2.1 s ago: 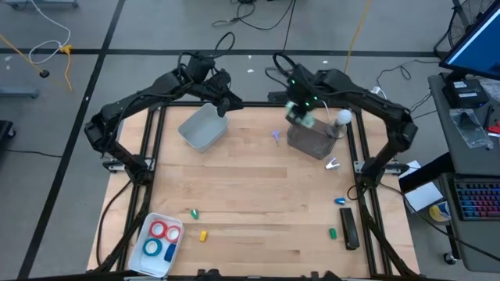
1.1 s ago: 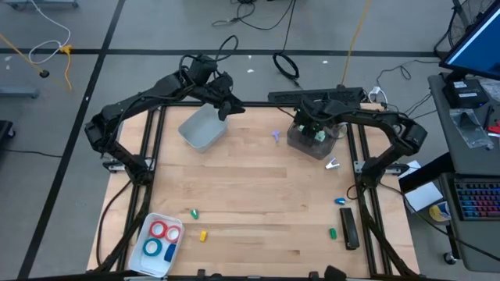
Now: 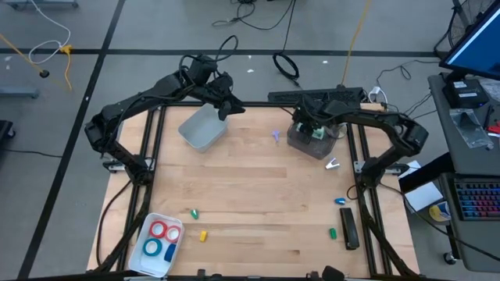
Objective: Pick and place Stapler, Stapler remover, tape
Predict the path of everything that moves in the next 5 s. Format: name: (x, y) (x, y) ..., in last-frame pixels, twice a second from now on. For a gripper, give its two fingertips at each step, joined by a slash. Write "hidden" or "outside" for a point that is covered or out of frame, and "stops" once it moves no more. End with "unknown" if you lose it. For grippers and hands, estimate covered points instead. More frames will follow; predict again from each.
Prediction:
black stapler: (349, 229) (349, 229) (349, 229) (349, 229) (349, 229) (349, 229) (349, 229) (350, 234) (327, 201) (324, 160) (321, 127)
robot's right gripper: (303, 128)/(306, 122) (315, 149)/(320, 146) (347, 191)/(354, 189) (344, 221)/(354, 219) (349, 230)/(360, 229) (345, 226)/(354, 225) (345, 227)/(351, 226) (344, 232)/(350, 231) (321, 197)/(325, 195) (301, 144)/(305, 141) (312, 121)/(317, 116)

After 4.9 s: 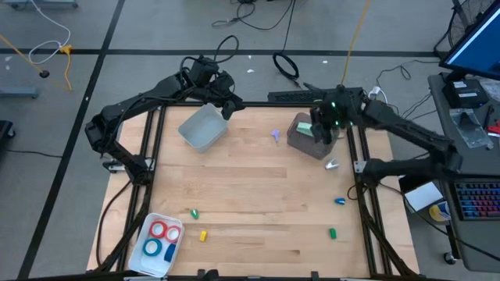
black stapler: (322, 126) (317, 130) (314, 133) (311, 138) stops
robot's left gripper: (242, 100)/(246, 107) (242, 100)/(245, 107) (242, 101)/(246, 107) (243, 101)/(247, 107) (244, 100)/(247, 107) (251, 105)/(252, 113) (247, 121)/(247, 128) (236, 144)/(238, 152) (220, 143)/(221, 148) (211, 154)/(209, 164) (209, 156)/(209, 166)
robot's right gripper: (314, 124)/(319, 120) (309, 130)/(312, 125) (308, 137)/(310, 132) (306, 140)/(308, 135) (307, 140)/(308, 133) (307, 139)/(308, 132) (308, 129)/(312, 123) (319, 148)/(322, 142) (327, 154)/(331, 148) (326, 154)/(330, 148) (338, 186)/(340, 179)

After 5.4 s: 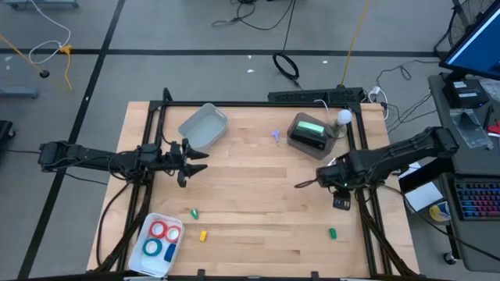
robot's right gripper: (340, 200)/(342, 193) (341, 200)/(342, 194) (338, 204)/(339, 194) (341, 210)/(343, 199) (338, 207)/(340, 198) (338, 202)/(339, 200) (309, 185)/(309, 182) (311, 149)/(313, 147) stops

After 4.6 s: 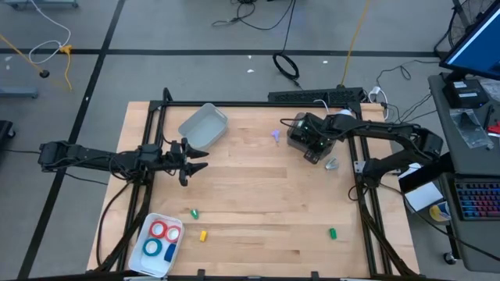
robot's right gripper: (311, 150)/(314, 146) (311, 149)/(314, 144) (318, 182)/(320, 181) (332, 210)/(335, 208) (337, 222)/(341, 220) (337, 222)/(341, 219) (334, 224)/(340, 221) (329, 235)/(340, 233) (327, 235)/(339, 235) (329, 233)/(339, 233) (332, 233)/(334, 233)

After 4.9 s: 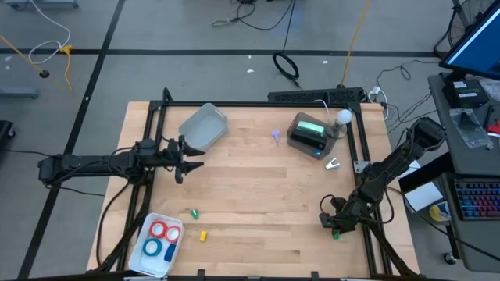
small green block: (336, 234) (306, 201) (313, 160) hidden hidden (309, 147) hidden hidden (309, 148) stops
robot's left gripper: (205, 154)/(205, 163) (205, 153)/(205, 163) (205, 153)/(205, 163) (205, 153)/(205, 163) (205, 153)/(205, 163) (205, 153)/(205, 162) (205, 154)/(205, 162) (204, 155)/(201, 163) (205, 153)/(205, 161) (207, 173)/(210, 180) (201, 187)/(209, 190)
robot's right gripper: (332, 233)/(336, 233) (305, 198)/(307, 199) (315, 137)/(316, 137) (314, 143)/(316, 143) (314, 145)/(317, 145) (313, 143)/(318, 142) (299, 138)/(299, 136) (301, 154)/(301, 151) (316, 154)/(315, 151) (321, 150)/(321, 148) (321, 150)/(321, 149)

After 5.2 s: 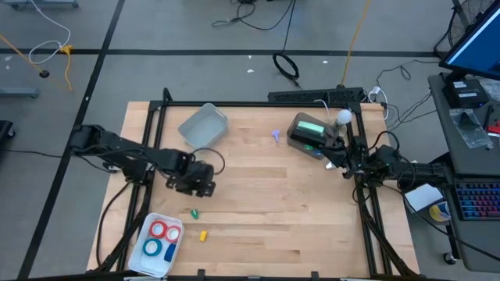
green staple remover: (195, 214) (195, 214) (195, 214) (195, 214) (196, 214) (196, 214) (197, 212) (208, 225) (216, 243) (218, 256) (218, 258)
robot's left gripper: (192, 194)/(202, 196) (186, 207)/(196, 207) (186, 213)/(196, 214) (189, 213)/(199, 214) (190, 211)/(200, 212) (190, 210)/(200, 212) (194, 210)/(197, 211) (215, 193)/(216, 193) (239, 169)/(239, 169) (235, 187)/(235, 187) (219, 220)/(219, 220)
robot's right gripper: (321, 150)/(320, 149) (321, 150)/(320, 149) (321, 150)/(321, 149) (321, 150)/(321, 149) (321, 150)/(321, 149) (321, 150)/(321, 149) (321, 147)/(321, 146) (318, 153)/(317, 151) (304, 156)/(304, 154) stops

